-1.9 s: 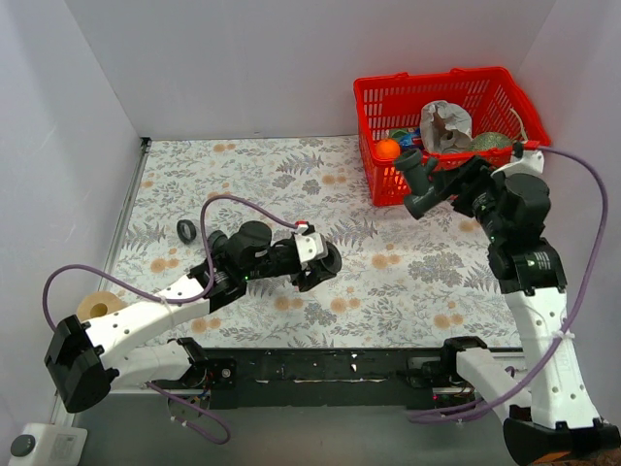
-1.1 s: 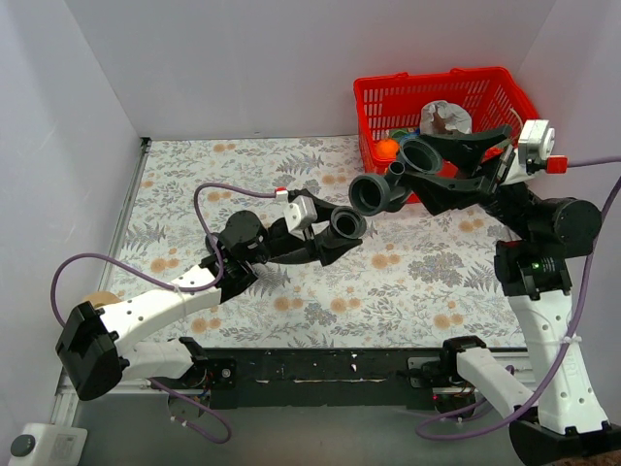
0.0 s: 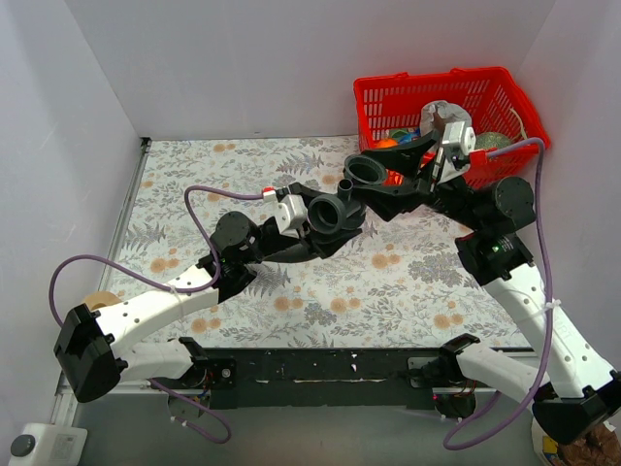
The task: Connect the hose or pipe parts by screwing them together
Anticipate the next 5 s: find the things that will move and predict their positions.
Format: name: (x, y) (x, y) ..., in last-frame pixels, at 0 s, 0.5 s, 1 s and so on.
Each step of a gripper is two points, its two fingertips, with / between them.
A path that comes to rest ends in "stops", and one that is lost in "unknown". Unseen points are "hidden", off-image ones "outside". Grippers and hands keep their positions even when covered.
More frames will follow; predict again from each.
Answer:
grey branched pipe fitting: (344, 194) (344, 191) (344, 189) (343, 189) (342, 188) (340, 186) (337, 183) (333, 181) (329, 178) (326, 179) (324, 180)
dark corrugated hose: (282, 251) (283, 250) (283, 248) (281, 246) (279, 243) (276, 241) (274, 240) (272, 239) (269, 238) stops
robot's left gripper: (350, 200)/(360, 225) (349, 201)/(360, 225) (343, 193)/(356, 216) (341, 191)/(355, 213) (339, 189)/(353, 211) (335, 185)/(350, 207) (335, 187)/(350, 209) (331, 184)/(347, 205) (329, 183)/(344, 204) (327, 181)/(343, 202) (329, 187)/(344, 209)
robot's right gripper: (349, 184)/(361, 152) (352, 181)/(369, 153) (344, 178)/(367, 152) (342, 179)/(369, 156) (345, 182)/(375, 164) (337, 174)/(369, 158) (336, 175)/(368, 161) (334, 171)/(367, 163) (332, 170)/(368, 167) (331, 166)/(368, 166) (333, 173)/(370, 173)

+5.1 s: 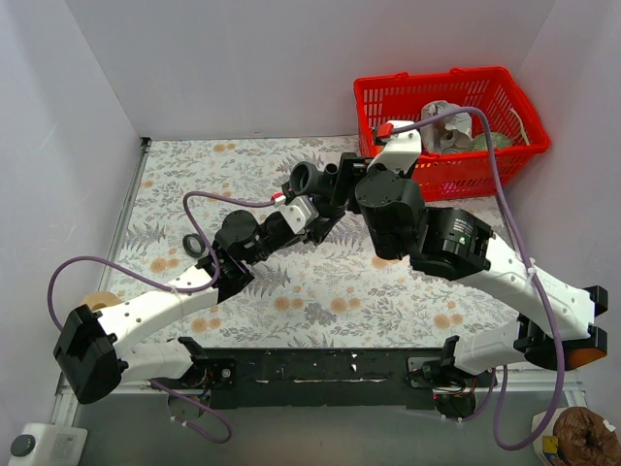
grey branched pipe fitting: (324, 181) (323, 191) (319, 193) (324, 197) (331, 202) (353, 290) (376, 384) (375, 384) (372, 383) (369, 367) (366, 330)
dark corrugated hose: (266, 236) (266, 239) (263, 238) (264, 239) (265, 240) (268, 239) (269, 237) (264, 235) (262, 236) (258, 239) (253, 243)
robot's left gripper: (329, 188)/(344, 210) (331, 192)/(346, 214) (328, 187)/(343, 209) (326, 186)/(342, 209) (326, 187)/(342, 210) (325, 186)/(340, 209) (307, 178)/(324, 199) (307, 183)/(323, 204) (306, 186)/(322, 208) (304, 186)/(320, 208) (304, 197)/(317, 221)
robot's right gripper: (334, 175)/(370, 175) (332, 184)/(369, 180) (326, 188)/(369, 180) (301, 209)/(342, 188) (328, 223)/(367, 200) (357, 220)/(360, 219) (358, 304)/(387, 291) (369, 372)/(395, 364) (367, 375)/(395, 371) (365, 367)/(375, 367) (353, 317)/(356, 316)

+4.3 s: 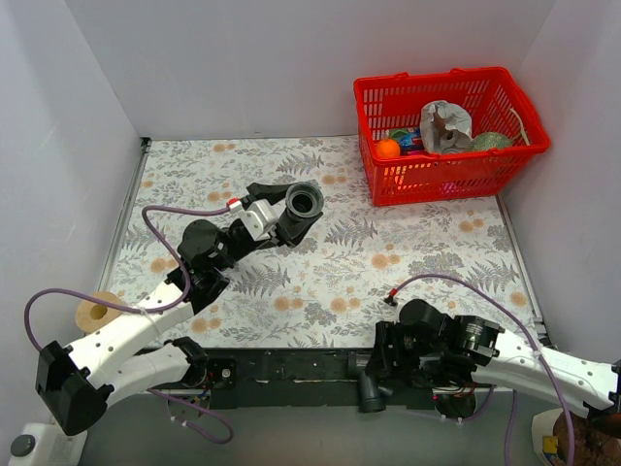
grey branched pipe fitting: (371, 382) (368, 345) (365, 308) (362, 270) (340, 258) (333, 261) hidden hidden (338, 271) (339, 272) (334, 265)
dark corrugated hose: (260, 237) (255, 241) (250, 246) (246, 250) (244, 252) (244, 253) (243, 253) (242, 253) (240, 253) stops
robot's left gripper: (305, 186)/(321, 208) (302, 186)/(317, 209) (305, 222)/(313, 249) (310, 244)/(314, 269) (314, 248)/(318, 272) (317, 256)/(318, 281) (317, 256)/(318, 281) (314, 249)/(317, 274) (314, 247)/(319, 273) (313, 243)/(318, 268) (309, 237)/(316, 261)
robot's right gripper: (366, 370)/(383, 370) (361, 355)/(364, 355) (339, 252)/(343, 248) (351, 259)/(353, 253) (338, 272)/(339, 266) (329, 278)/(330, 272) (327, 282)/(328, 276) (324, 277)/(325, 271) (323, 279)/(325, 273) (320, 275)/(323, 270) (316, 266)/(320, 261)

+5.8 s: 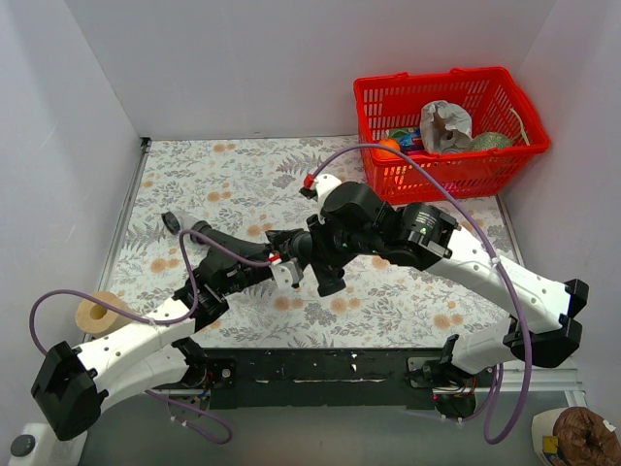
grey branched pipe fitting: (326, 260) (318, 258) (311, 258) (306, 258) (301, 257) (299, 256) (303, 251) (308, 253) (313, 262) (312, 253) (296, 202)
dark corrugated hose: (236, 245) (232, 243) (226, 241) (219, 247) (212, 252) (204, 255) (203, 255) (207, 253) (218, 248) (220, 250) (228, 253)
robot's left gripper: (305, 233)/(313, 255) (302, 231)/(310, 253) (297, 232)/(306, 253) (292, 234)/(303, 253) (286, 231)/(297, 247) (280, 230)/(292, 242) (278, 228)/(289, 238) (284, 231)/(294, 241) (297, 237)/(306, 249) (297, 228)/(308, 244) (286, 191)/(306, 211)
robot's right gripper: (309, 259)/(314, 256) (309, 250)/(313, 250) (305, 247)/(309, 248) (303, 246)/(307, 248) (301, 242)/(303, 245) (299, 233)/(300, 237) (293, 205)/(296, 236) (297, 209)/(303, 243) (312, 221)/(324, 256) (331, 204)/(343, 238) (352, 162)/(367, 169)

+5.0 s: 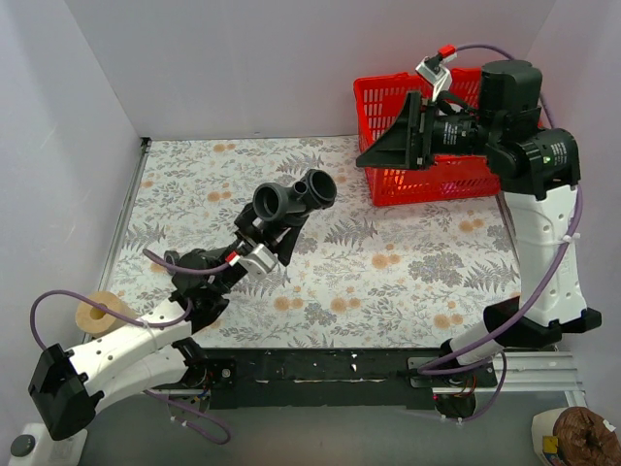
grey branched pipe fitting: (295, 198) (288, 181) (284, 166) (291, 175) (288, 173) (279, 162) (271, 158) (267, 153) (274, 145) (278, 141) (271, 137)
dark corrugated hose: (229, 253) (251, 256) (270, 248) (276, 254) (276, 253) (275, 245) (277, 235) (278, 229) stops
robot's left gripper: (286, 191)/(306, 211) (293, 183)/(311, 207) (296, 172)/(313, 198) (305, 183)/(317, 212) (306, 182)/(318, 212) (297, 167)/(314, 194) (293, 157)/(313, 182) (290, 155)/(311, 179) (290, 156)/(310, 179) (287, 153)/(308, 176) (293, 157)/(313, 181)
robot's right gripper: (354, 160)/(369, 164) (351, 189)/(366, 159) (348, 191)/(348, 139) (337, 198)/(319, 145) (312, 201)/(288, 149) (292, 183)/(283, 145) (272, 176)/(282, 139) (262, 167)/(289, 139) (268, 156)/(306, 143) (264, 157)/(313, 145) (258, 162)/(305, 136)

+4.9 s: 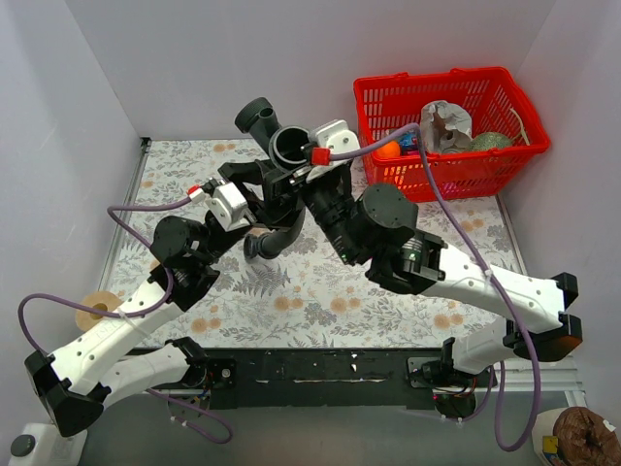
grey branched pipe fitting: (276, 141) (260, 127) (285, 147) (291, 155) (291, 153) (291, 144) (290, 131) (292, 126) (295, 140) (299, 154) (305, 167)
dark corrugated hose: (279, 227) (278, 216) (284, 233) (287, 237) (285, 231) (284, 227) (277, 220) (272, 216) (276, 228) (280, 239) (281, 246)
robot's left gripper: (291, 155)/(311, 178) (277, 141)/(299, 162) (300, 168)/(313, 195) (306, 176)/(316, 204) (304, 172)/(315, 198) (299, 164)/(313, 189) (287, 150)/(306, 173) (280, 142)/(301, 163) (273, 136)/(295, 157) (292, 171)/(304, 199) (298, 183)/(306, 213)
robot's right gripper: (256, 162)/(304, 139) (298, 176)/(336, 136) (289, 188)/(310, 138) (285, 193)/(297, 145) (297, 183)/(298, 161) (293, 179)/(298, 157) (274, 166)/(295, 150) (265, 156)/(296, 145) (290, 190)/(323, 155) (375, 117)/(394, 102) (359, 125)/(368, 115)

